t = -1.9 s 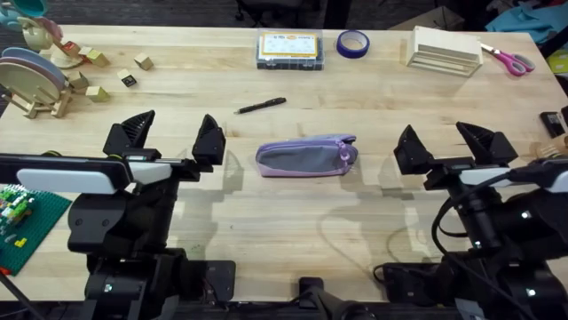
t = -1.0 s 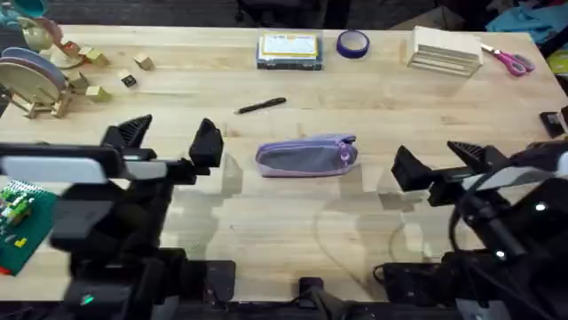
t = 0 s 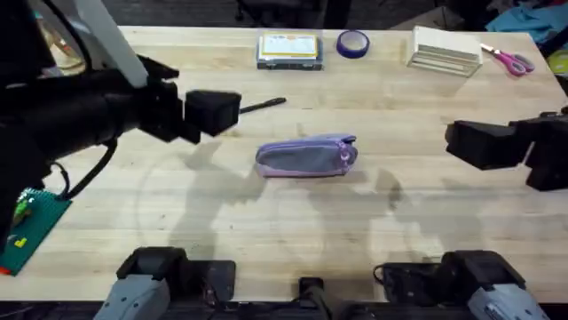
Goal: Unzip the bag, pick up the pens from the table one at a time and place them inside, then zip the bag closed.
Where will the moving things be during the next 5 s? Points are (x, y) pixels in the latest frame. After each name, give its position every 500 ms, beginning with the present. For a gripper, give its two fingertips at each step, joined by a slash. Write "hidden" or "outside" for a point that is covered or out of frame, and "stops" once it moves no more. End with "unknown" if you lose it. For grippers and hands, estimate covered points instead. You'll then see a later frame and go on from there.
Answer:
robot's left gripper: (180, 70)/(232, 90) (214, 106)/(237, 159) (226, 105)/(236, 165) (235, 113)/(242, 167) (257, 119)/(261, 160) (268, 127)/(270, 163) (277, 148)/(277, 148) stops
robot's right gripper: (454, 121)/(515, 117) (449, 122)/(507, 117) (449, 122)/(507, 117) (449, 123)/(508, 116) (449, 123)/(508, 116) (449, 123)/(508, 116) (448, 122)/(506, 117) (417, 143)/(459, 134) (410, 145)/(447, 135) (407, 147)/(443, 142) (386, 155)/(420, 152)

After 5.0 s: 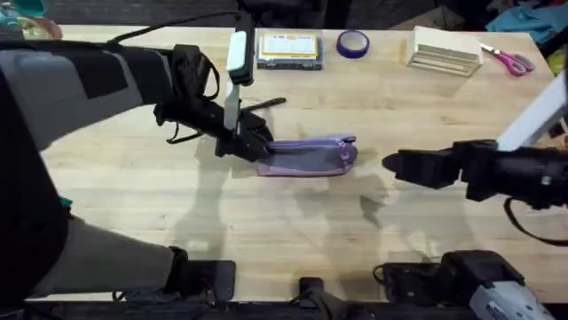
robot's right gripper: (386, 155)/(420, 152) (363, 161)/(394, 155) (334, 161)/(363, 153) (322, 153)/(353, 151) (334, 148)/(344, 148) (341, 147)/(342, 147) (343, 142)/(343, 142) (337, 136)/(337, 136) (303, 134)/(303, 134) (263, 141)/(264, 141) (253, 141)/(261, 137)

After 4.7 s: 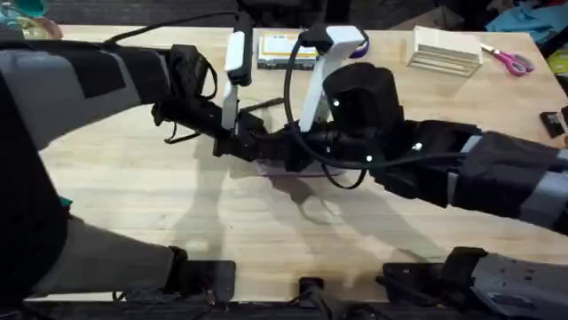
robot's left gripper: (276, 148)/(276, 148) (276, 148)/(276, 148) (276, 138)/(277, 158) (276, 132)/(277, 167) (262, 121)/(266, 163) (253, 119)/(259, 161) (252, 116)/(259, 160) stops
robot's right gripper: (258, 139)/(258, 139) (252, 150)/(279, 135) (288, 161)/(323, 136) (301, 170)/(335, 139) (314, 153)/(337, 107) (323, 157)/(330, 102) (326, 130)/(326, 130) (310, 135)/(310, 134) (307, 143)/(307, 143) (303, 156)/(303, 151) (303, 174)/(304, 134)

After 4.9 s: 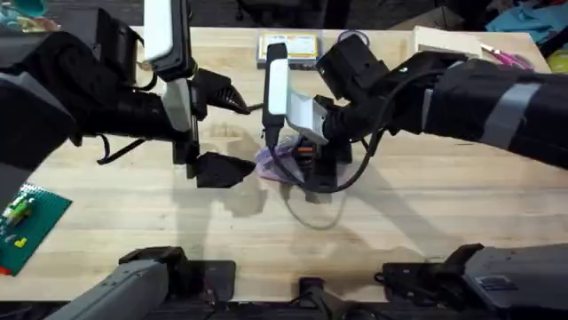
black pen: (261, 106) (261, 106) (261, 106) (261, 106) (261, 106) (261, 106) (261, 106) (262, 107) (264, 110) (265, 113) (268, 90)
robot's left gripper: (250, 112)/(258, 160) (250, 108)/(258, 156) (235, 88)/(253, 130) (243, 58)/(264, 90) (248, 76)/(268, 102) (250, 88)/(267, 112) (253, 97)/(270, 120) (253, 97)/(269, 120) (262, 110)/(262, 110) (262, 110)/(262, 110) (264, 88)/(264, 88)
robot's right gripper: (303, 174)/(304, 134) (303, 170)/(305, 128) (301, 146)/(321, 98) (313, 129)/(342, 84) (313, 130)/(342, 85) (319, 124)/(352, 78) (323, 130)/(355, 84) (323, 131)/(355, 85) (323, 131)/(355, 85) (326, 130)/(359, 83) (355, 145)/(391, 89)

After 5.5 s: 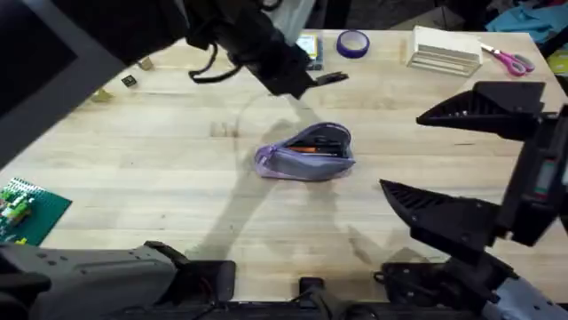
black pen: (309, 85) (337, 116) (332, 144) (319, 147) hidden (316, 145) stops
robot's left gripper: (302, 84)/(302, 84) (332, 114)/(332, 114) (327, 143)/(327, 143) (305, 149)/(305, 149) (293, 133)/(320, 162) (268, 108)/(297, 144) (227, 99)/(254, 137) (213, 115)/(237, 153) (231, 127)/(242, 173) (233, 113)/(240, 160) (225, 123)/(230, 165)
robot's right gripper: (382, 177)/(418, 117) (387, 178)/(423, 117) (387, 178)/(423, 117) (387, 177)/(423, 116) (387, 177)/(423, 116) (387, 177)/(423, 116) (386, 172)/(424, 110) (387, 172)/(424, 110) (387, 170)/(425, 109) (387, 169)/(425, 109) (360, 149)/(398, 112)

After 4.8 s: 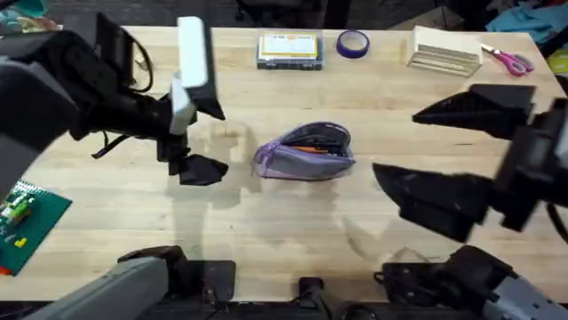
robot's right gripper: (376, 159)/(415, 113) (330, 152)/(368, 120) (270, 166)/(314, 149) (252, 177)/(297, 162) (238, 167)/(283, 157) (234, 160)/(281, 158) (236, 153)/(280, 153) (252, 148)/(275, 148) (264, 145)/(272, 145) (267, 144)/(267, 144) (267, 132)/(267, 132)

